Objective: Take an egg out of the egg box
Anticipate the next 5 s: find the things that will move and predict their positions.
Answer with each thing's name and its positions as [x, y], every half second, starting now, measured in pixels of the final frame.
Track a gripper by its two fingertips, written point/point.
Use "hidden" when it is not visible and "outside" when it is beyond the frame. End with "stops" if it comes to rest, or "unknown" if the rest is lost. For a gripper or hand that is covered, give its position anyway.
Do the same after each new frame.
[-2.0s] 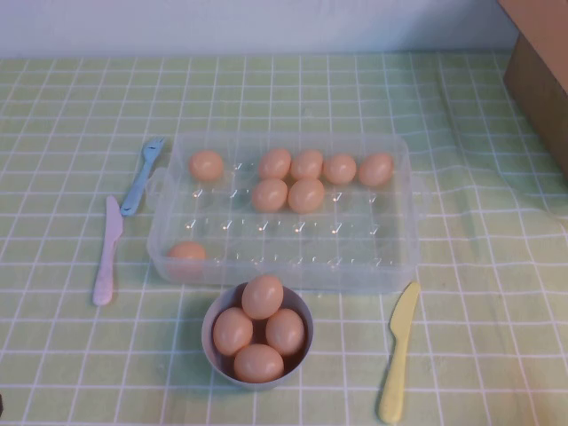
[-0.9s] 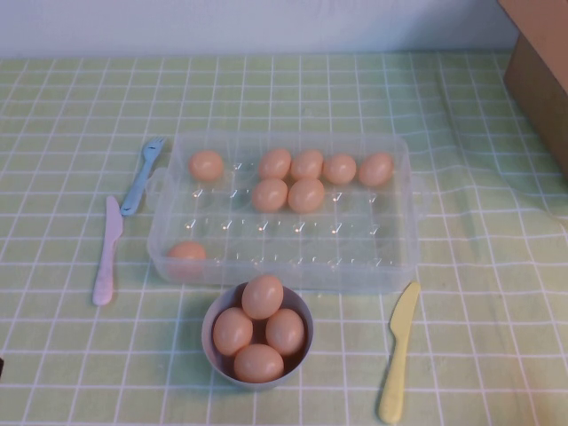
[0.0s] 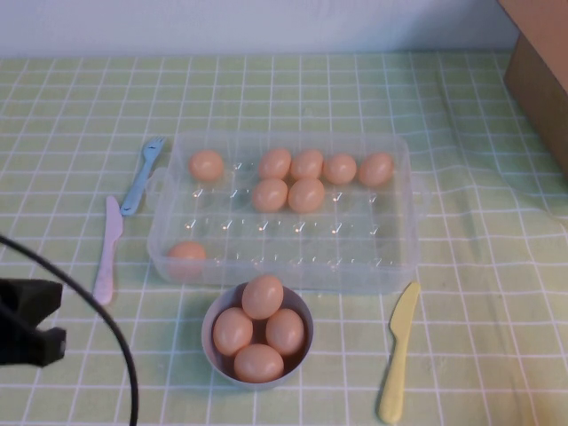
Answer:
brown egg: [269, 195] [269, 195] [269, 195] [269, 195] [269, 195] [269, 195] [269, 193] [269, 189] [270, 184] [272, 186] [259, 170]
robot's left gripper: [50, 298]/[50, 298] [128, 200]/[128, 200] [244, 192]/[244, 192] [257, 175]/[273, 197] [253, 179]/[263, 210] [252, 168]/[267, 199] [254, 175]/[271, 204] [258, 178]/[277, 204] [257, 179]/[276, 205] [262, 188]/[276, 207] [257, 157]/[270, 181]

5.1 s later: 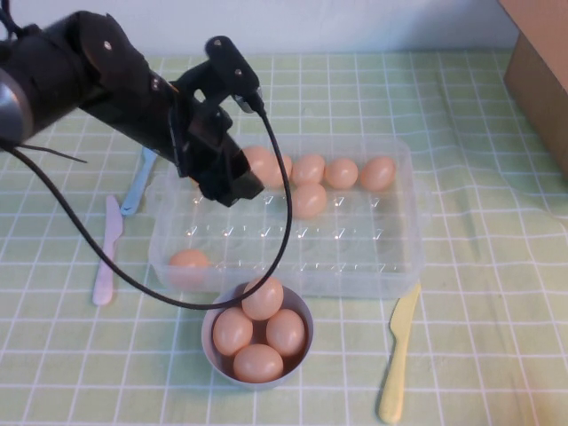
brown egg: [256, 166] [219, 262] [222, 292] [224, 323] [227, 347] stops
robot's left gripper: [240, 165]/[255, 188] [194, 264]/[213, 287] [204, 317]/[229, 335] [213, 338]/[239, 353] [208, 333]/[245, 355] [182, 253]/[191, 259] [111, 254]/[111, 254] [100, 250]/[100, 250] outside outside outside

